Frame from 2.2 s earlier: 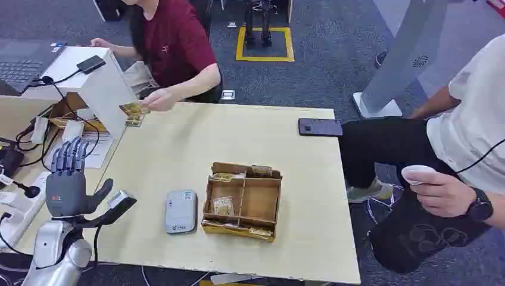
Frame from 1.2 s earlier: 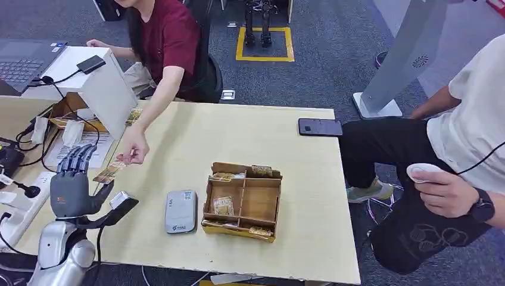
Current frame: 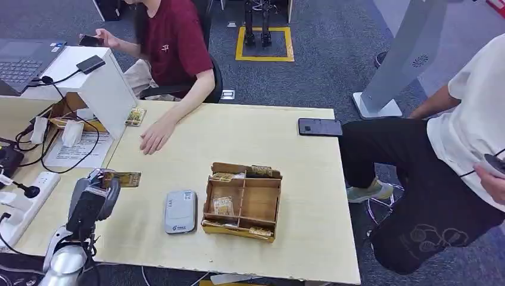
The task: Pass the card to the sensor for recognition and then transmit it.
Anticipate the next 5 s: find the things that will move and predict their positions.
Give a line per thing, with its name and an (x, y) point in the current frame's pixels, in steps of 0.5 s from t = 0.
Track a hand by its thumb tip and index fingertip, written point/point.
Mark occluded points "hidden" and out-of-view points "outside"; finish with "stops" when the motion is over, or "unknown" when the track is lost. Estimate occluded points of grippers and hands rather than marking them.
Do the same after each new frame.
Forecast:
yellow printed card: (122, 179) (140, 211) (160, 214) (174, 206) (173, 204) (171, 203) (160, 190) (148, 177) (131, 160) (113, 145) (111, 145)
white handheld controller: (495, 166) (470, 159) (436, 151) (419, 155) (410, 166) (408, 168) (408, 164) (407, 160) (402, 157) (395, 155) (408, 153)
dark smartphone: (91, 41) (101, 28) (105, 23) (106, 25) (105, 28) (107, 30) (103, 36) (99, 41) hidden hidden hidden
robot hand: (115, 180)/(107, 173) (132, 210)/(128, 202) (152, 214)/(150, 204) (168, 206)/(164, 196) (169, 205)/(163, 195) (167, 205)/(161, 194) (154, 192)/(147, 185) (141, 180)/(134, 175) (124, 162)/(116, 159) (109, 146)/(99, 141) (108, 146)/(98, 141)
right-side hand of person in red: (141, 137)/(140, 149) (135, 107)/(126, 123) (139, 107)/(127, 119) (137, 109)/(126, 118) (137, 109)/(125, 117) (138, 107)/(124, 117) (138, 106)/(125, 117) (137, 106)/(125, 117) (147, 111)/(140, 124) (153, 122)/(152, 136) (128, 134)/(123, 144)
left-side hand of person in red: (97, 31)/(88, 39) (107, 25)/(89, 25) (112, 21)/(93, 19) (111, 21)/(93, 20) (110, 24)/(92, 24) (110, 26)/(92, 25) (105, 32)/(90, 32) (101, 38)/(88, 38) outside outside outside
human hand with wristwatch: (497, 160)/(476, 167) (475, 152)/(450, 160) (437, 144)/(417, 154) (420, 148)/(402, 159) (410, 158)/(395, 170) (407, 160)/(393, 172) (406, 156)/(393, 167) (404, 152)/(392, 162) (400, 149)/(387, 158) (398, 148)/(381, 155) (412, 146)/(393, 153)

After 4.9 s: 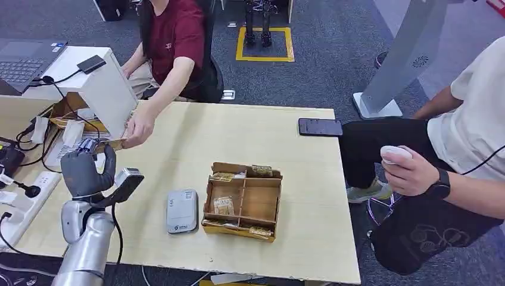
yellow printed card: (111, 145) (111, 144) (126, 120) hidden hidden (135, 118) (135, 118) (135, 118) (135, 117) (136, 114) (145, 122)
white handheld controller: (397, 155) (451, 145) (482, 142) hidden hidden hidden hidden hidden hidden hidden hidden
robot hand: (108, 146)/(99, 141) (109, 145)/(97, 141) (137, 171)/(105, 137) (168, 215)/(146, 169) (184, 255)/(184, 211) (192, 250)/(199, 209) (201, 246)/(211, 206) (209, 247)/(219, 208) (212, 242)/(223, 202) (213, 237)/(223, 199) (212, 226)/(217, 211)
right-side hand of person in red: (128, 134)/(123, 145) (129, 133)/(123, 143) (133, 113)/(122, 126) (133, 108)/(121, 121) (132, 115)/(125, 125) (136, 110)/(127, 120) (138, 107)/(129, 116) (137, 107)/(128, 116) (138, 107)/(128, 116) (137, 102)/(132, 117) (148, 113)/(144, 124)
human hand with wristwatch: (400, 147)/(383, 156) (458, 141)/(436, 142) (489, 137)/(470, 133) (484, 139)/(468, 134) (464, 138)/(450, 135) (455, 129)/(441, 126) (448, 125)/(434, 122) (441, 123)/(427, 121) (436, 122)/(422, 121) (437, 124)/(423, 123) (437, 125)/(423, 125)

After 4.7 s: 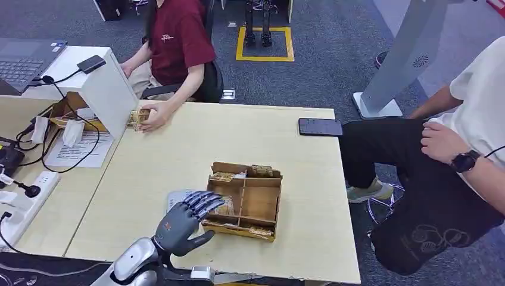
yellow printed card: (142, 119) (148, 125) (151, 125) stops
yellow printed card: (136, 118) (136, 118) (136, 118) (136, 118) (136, 118) (137, 118) (155, 120) (174, 119) (178, 119) (176, 121) (174, 124)
robot hand: (214, 232)/(225, 201) (211, 222)/(211, 217) (212, 222)/(219, 213) (212, 227)/(220, 208) (212, 232)/(220, 202) (211, 236)/(220, 198) (211, 234)/(219, 199) (209, 223)/(214, 215) (205, 218)/(209, 214) (192, 199)/(198, 197) (176, 176)/(185, 176)
right-side hand of person in red: (143, 107)/(140, 123) (151, 116)/(148, 125) (153, 116)/(153, 130) (147, 115)/(146, 129) (141, 114)/(138, 128) (137, 113)/(134, 127) (156, 111)/(151, 126) (176, 106)/(171, 123) (180, 105)/(175, 122) (178, 109)/(172, 126) (174, 113)/(167, 130)
human hand with wristwatch: (437, 124)/(423, 124) (437, 125)/(424, 126) (437, 123)/(424, 122) (437, 124)/(423, 123) (436, 124)/(423, 123) (436, 124)/(422, 125) (436, 126)/(423, 127) (436, 126)/(423, 127) (465, 107)/(450, 106) (476, 104)/(460, 101) (480, 107)/(465, 103)

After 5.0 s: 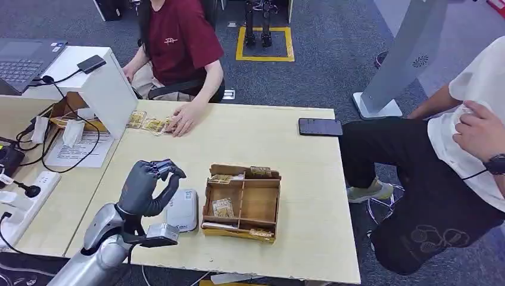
yellow printed card: (221, 179) (221, 179) (221, 179) (221, 179) (220, 180) (211, 180) (206, 179) stops
divided cardboard box: (241, 204) (241, 204) (241, 204) (241, 204) (241, 204) (233, 205) (227, 204) stops
white handheld controller: (472, 113) hidden hidden hidden (444, 118) (440, 118) (433, 118) (430, 119) (429, 121) (437, 115) (446, 108)
robot hand: (176, 176)/(185, 176) (195, 213)/(198, 182) (215, 250)/(222, 210) (229, 264)/(241, 228) (237, 262)/(252, 226) (241, 260)/(256, 223) (245, 258)/(258, 220) (243, 252)/(254, 213) (241, 245)/(252, 209) (239, 239)/(248, 213) (236, 232)/(243, 220)
right-side hand of person in red: (174, 113)/(167, 130) (156, 118)/(153, 130) (152, 122)/(153, 132) (199, 155)/(207, 161) (211, 165)/(219, 169) (202, 166)/(211, 168) (197, 165)/(204, 168) stops
human hand with wristwatch: (480, 107)/(465, 103) (476, 113)/(461, 109) (470, 116)/(456, 113) (459, 114)/(445, 111) (450, 114)/(437, 112) (444, 114)/(431, 112) (437, 114)/(423, 113) (433, 116)/(419, 116) (433, 119)/(419, 118) (441, 114)/(426, 113) (451, 107)/(435, 105)

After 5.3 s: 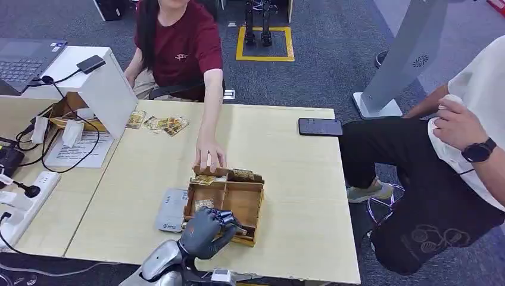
yellow printed card: (204, 181) (204, 181) (206, 176) (208, 171) (209, 167) (208, 167) (205, 171) (205, 173) stops
divided cardboard box: (224, 205) (224, 205) (227, 200) (229, 195) (231, 190) (230, 191) (226, 196) (226, 198) stops
white handheld controller: (452, 104) (458, 102) (446, 110) (434, 117) (424, 123) (422, 121) (415, 120) (409, 121) (402, 123) (401, 125) (402, 128)
robot hand: (234, 228)/(240, 224) (210, 190)/(218, 189) (208, 194)/(214, 179) (207, 198)/(209, 169) (205, 201)/(205, 160) (202, 198)/(202, 157) (203, 193)/(203, 154) (204, 193)/(205, 154) (205, 193)/(206, 154) (202, 186)/(204, 162) (197, 177)/(200, 173)
right-side hand of person in red: (196, 165)/(203, 170) (190, 161)/(210, 164) (193, 158)/(214, 164) (195, 155)/(218, 163) (199, 154)/(221, 163) (206, 159)/(218, 164) (201, 162)/(213, 167) stops
human hand with wristwatch: (457, 103)/(440, 101) (462, 101)/(445, 99) (450, 108)/(433, 107) (438, 115)/(421, 115) (429, 121)/(411, 120) (426, 119)/(409, 118) (420, 118)/(404, 117) (414, 119)/(397, 119) (407, 121)/(390, 121) (406, 123)/(390, 124) (406, 126)/(391, 127)

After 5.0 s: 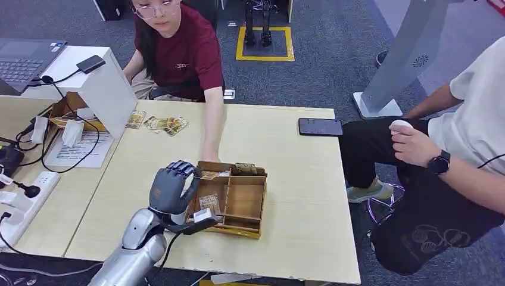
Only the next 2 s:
yellow printed card: (207, 175) (202, 173) (186, 188) (151, 259) hidden
white handheld controller: (402, 128) (416, 120) (450, 99) (448, 104) (460, 100)
robot hand: (197, 177)/(200, 173) (191, 171)/(194, 167) (177, 156)/(185, 154) (174, 148)/(179, 140) (199, 175)/(181, 130)
right-side hand of person in red: (201, 164)/(213, 170) (201, 164)/(213, 170) (200, 161)/(208, 167) (199, 148)/(191, 154) (205, 149)/(196, 156)
human hand with wristwatch: (406, 126)/(391, 127) (421, 119)/(404, 119) (454, 99)/(435, 97) (452, 102)/(435, 100) (466, 99)/(449, 96)

